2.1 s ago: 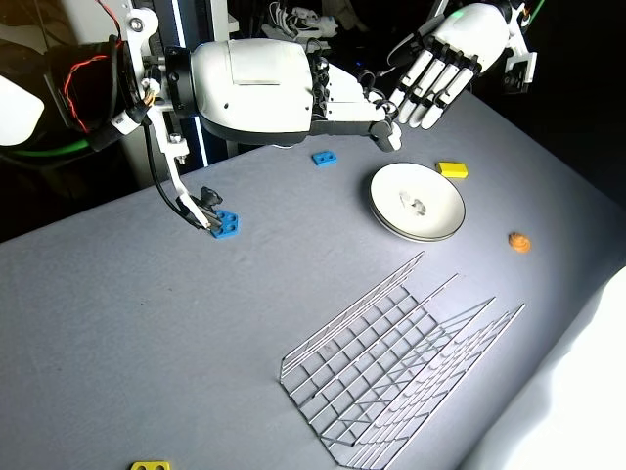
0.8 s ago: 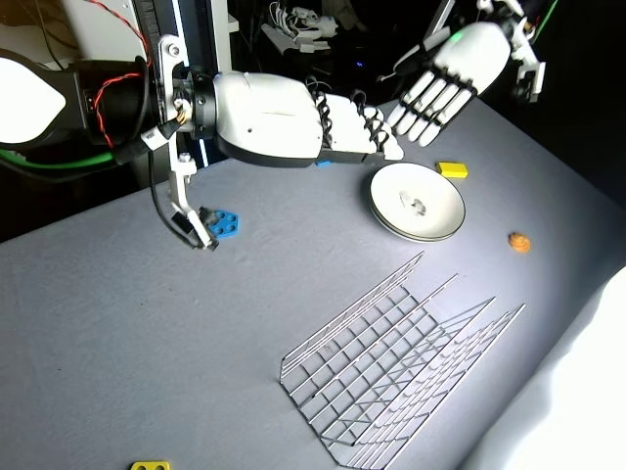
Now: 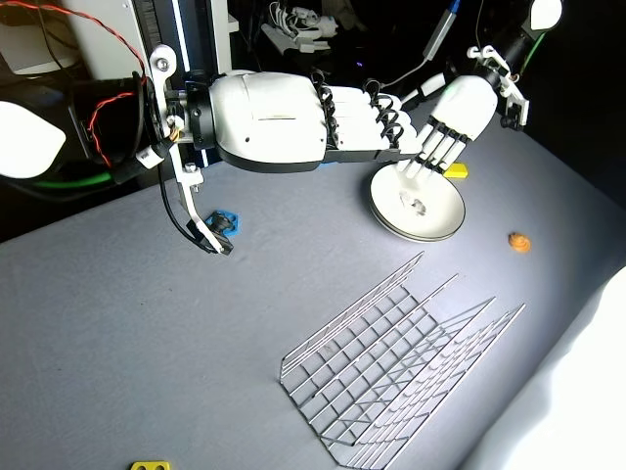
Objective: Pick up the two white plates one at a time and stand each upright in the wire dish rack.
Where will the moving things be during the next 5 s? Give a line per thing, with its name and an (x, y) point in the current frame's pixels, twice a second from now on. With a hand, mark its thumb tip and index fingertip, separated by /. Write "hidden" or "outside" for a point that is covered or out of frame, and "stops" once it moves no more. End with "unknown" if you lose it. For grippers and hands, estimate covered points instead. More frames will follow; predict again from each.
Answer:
white plate: (418, 201) (418, 201) (418, 201) (416, 201) (409, 202) (401, 204) (401, 204) (402, 204) (403, 203) (403, 201) (398, 193)
left robot hand: (318, 137)/(411, 134) (316, 156)/(402, 155) (317, 183)/(424, 186) (312, 185)/(427, 174) (306, 203)/(428, 177) (311, 210)/(421, 186) (324, 217)/(419, 195) (344, 217)/(421, 198) (356, 216)/(414, 201) (367, 213)/(409, 201) (372, 194)/(408, 186)
right robot hand: (399, 104)/(399, 169) (400, 118)/(403, 179) (405, 124)/(412, 185) (402, 127)/(411, 188) (383, 133)/(396, 190) (378, 136)/(381, 195) (379, 137)/(381, 196) (379, 138)/(383, 197) (379, 135)/(389, 192) (382, 123)/(396, 180) (399, 92)/(418, 153)

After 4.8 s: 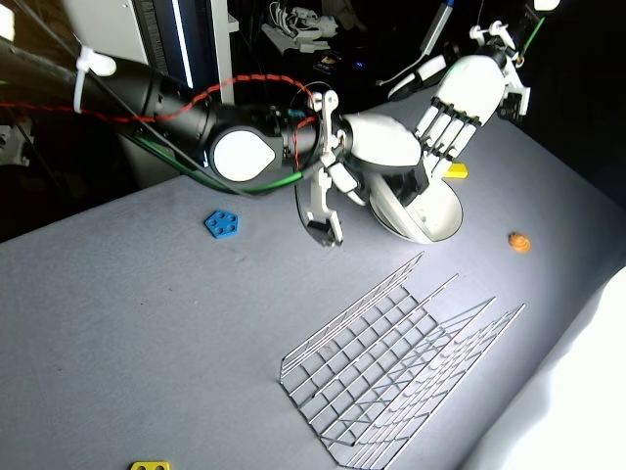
white plate: (400, 198) (396, 185) (400, 173) (406, 161) (418, 155) (428, 167) (436, 197) (443, 222) (447, 247) (443, 273) (434, 294)
left robot hand: (370, 205)/(408, 193) (377, 179)/(407, 176) (386, 169)/(416, 168) (395, 158)/(426, 159) (406, 150)/(438, 150) (414, 157)/(450, 158) (424, 178)/(463, 181) (432, 198)/(473, 203) (438, 221)/(479, 228) (437, 241)/(479, 254) (429, 257)/(472, 277)
right robot hand: (389, 96)/(406, 156) (414, 86)/(436, 148) (427, 81)/(447, 148) (440, 76)/(456, 150) (445, 74)/(458, 153) (442, 78)/(457, 156) (423, 94)/(448, 161) (412, 106)/(439, 167) (410, 112)/(431, 175) (410, 116)/(428, 182) (411, 119)/(429, 183)

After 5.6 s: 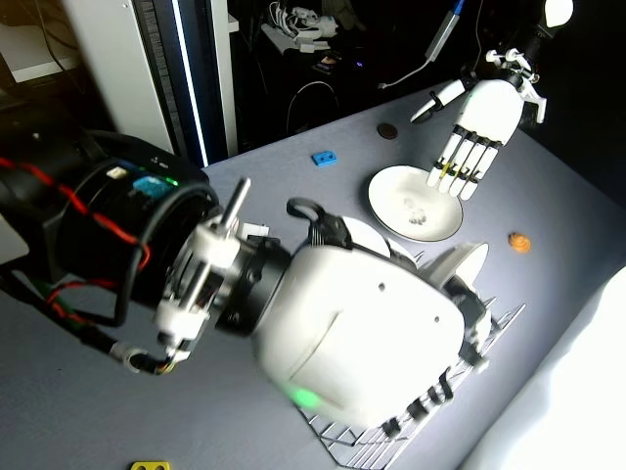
white plate: (423, 319) (416, 336) (410, 352) (400, 362) (389, 371) (389, 372) (391, 376) (397, 382) stops
white plate: (416, 204) (416, 204) (416, 204) (416, 204) (416, 204) (416, 204) (416, 204) (416, 204) (416, 204) (416, 204) (428, 199)
left robot hand: (419, 275)/(463, 305) (414, 291)/(451, 324) (409, 306)/(440, 343) (399, 320)/(428, 354) (389, 334)/(415, 366) (391, 331)/(418, 367) (407, 317)/(452, 376) (418, 306)/(487, 390) (433, 266)/(519, 328) (435, 183)/(545, 182) (404, 170)/(518, 154)
right robot hand: (412, 121)/(430, 185) (411, 125)/(430, 188) (411, 129)/(429, 192) (412, 131)/(431, 192) stops

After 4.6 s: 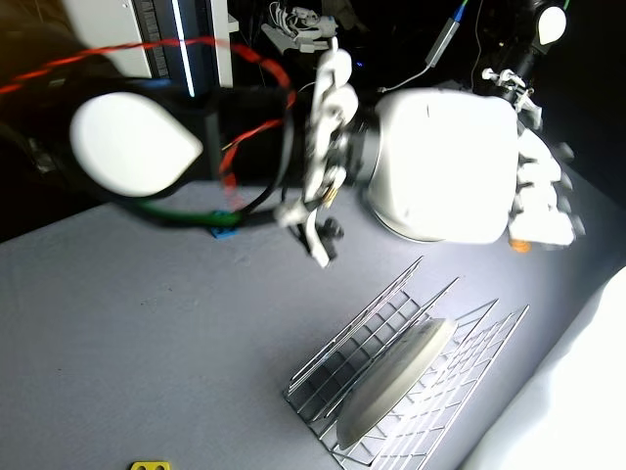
white plate: (416, 204) (431, 198) (432, 198) (432, 198) (432, 198) (434, 197) (436, 197) (428, 194) (413, 197) (408, 198) (417, 191)
left robot hand: (435, 166)/(550, 153) (396, 171)/(511, 155) (391, 173)/(471, 166) (388, 193)/(469, 188) (386, 211)/(470, 197) (393, 214)/(467, 198) (405, 211)/(455, 201) (405, 196)/(441, 191) (395, 188)/(426, 190) (393, 183)/(425, 191) (403, 175)/(438, 187)
right robot hand: (414, 133)/(432, 195) (413, 136)/(432, 197) (412, 136)/(432, 197) (412, 136)/(432, 197) (412, 136)/(432, 197) (411, 136)/(432, 197) (411, 136)/(432, 197) (422, 128)/(440, 195) (431, 121)/(454, 189) (437, 114)/(461, 184) (440, 110)/(460, 182)

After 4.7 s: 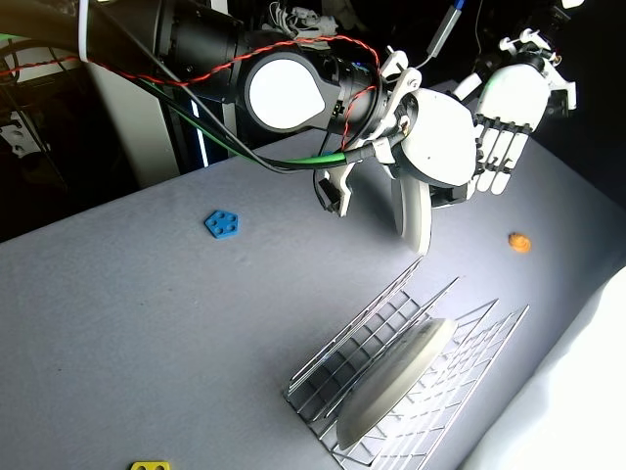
white plate: (414, 196) (420, 189) (430, 181) (444, 173) (452, 168) (453, 182) (450, 190) stops
left robot hand: (398, 180)/(433, 191) (406, 172)/(441, 185) (417, 163)/(452, 178) (431, 155)/(467, 170) (439, 151)/(475, 167) (440, 163)/(478, 179) (438, 170)/(477, 187) stops
right robot hand: (439, 111)/(460, 183) (440, 109)/(460, 182) (439, 108)/(459, 181) (434, 108)/(455, 181) (429, 110)/(452, 181) (427, 112)/(449, 181) stops

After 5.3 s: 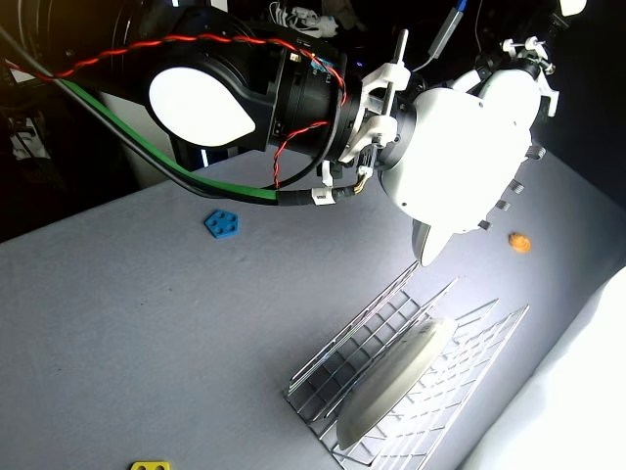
white plate: (396, 383) (396, 383) (396, 383) (396, 383) (396, 383) (396, 385) (396, 388) (398, 395) (402, 402) (396, 397) (390, 391)
white plate: (445, 192) (448, 202) (452, 212) (450, 238) (440, 267) (426, 285) (412, 293) (408, 297) (406, 298) (412, 293) (417, 290)
left robot hand: (436, 171)/(475, 188) (440, 180)/(479, 197) (443, 188)/(483, 207) (443, 206)/(480, 230) (439, 227)/(469, 256) (430, 244)/(456, 273) (420, 254)/(445, 280) (417, 257)/(441, 283) (418, 257)/(440, 284) (433, 244)/(465, 279) (444, 235)/(483, 274)

